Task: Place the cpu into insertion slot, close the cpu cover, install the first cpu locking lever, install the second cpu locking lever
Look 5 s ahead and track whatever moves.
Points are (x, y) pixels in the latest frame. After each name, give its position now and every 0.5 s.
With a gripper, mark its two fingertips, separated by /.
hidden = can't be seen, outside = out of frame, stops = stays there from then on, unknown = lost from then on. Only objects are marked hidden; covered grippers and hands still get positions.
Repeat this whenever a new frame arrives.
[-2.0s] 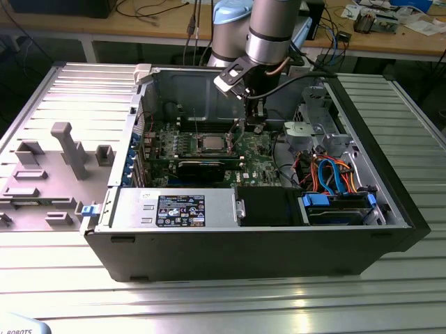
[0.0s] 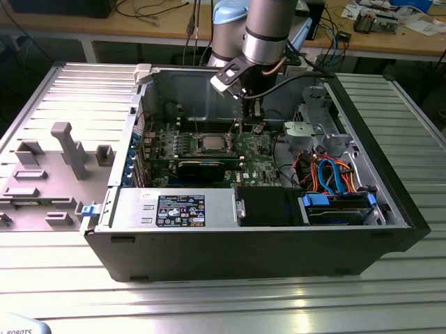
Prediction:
metal CPU socket cover: (234, 134) (233, 134) (233, 134) (232, 134) (232, 134) (231, 134) (230, 134) (230, 134) (229, 134) (222, 138) (215, 142)
gripper: (246, 130)/(246, 130) (245, 130)/(245, 130) (245, 130)/(245, 130) (242, 130)/(242, 130) (241, 130)/(241, 130) (240, 130)/(240, 130) (239, 130)/(239, 130) (238, 130)/(238, 130) (237, 130)/(237, 130) stops

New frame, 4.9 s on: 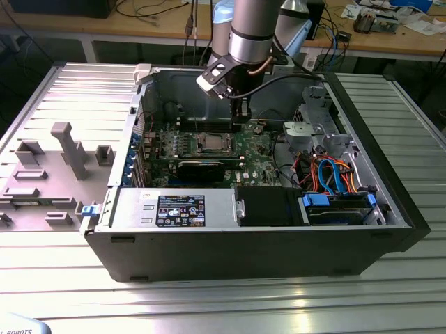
gripper: (235, 130)/(235, 130) (234, 130)/(234, 130) (234, 130)/(234, 130) (234, 130)/(234, 130) (232, 130)/(232, 130) (231, 130)/(231, 130) (231, 130)/(231, 130) (230, 130)/(230, 130) (227, 130)/(227, 130) stops

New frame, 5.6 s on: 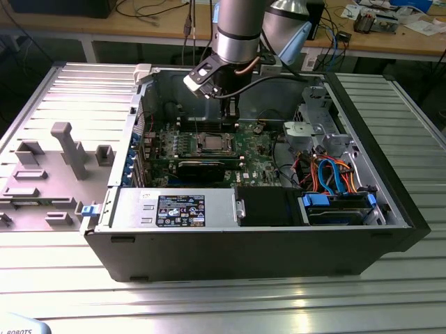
gripper: (225, 130)/(225, 130) (224, 130)/(224, 130) (224, 130)/(224, 130) (224, 130)/(224, 130) (223, 130)/(223, 130) (220, 131)/(220, 131) (217, 132)/(217, 132) (213, 133)/(213, 133) (208, 136)/(208, 136) (206, 138)/(206, 138) (204, 139)/(204, 139)

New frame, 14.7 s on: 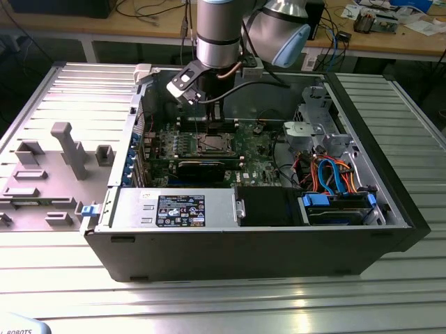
gripper: (212, 133)/(212, 133) (212, 132)/(212, 132) (212, 132)/(212, 132) (212, 132)/(212, 132) (212, 129)/(212, 129) (213, 124)/(213, 123) (213, 122)/(213, 122) stops

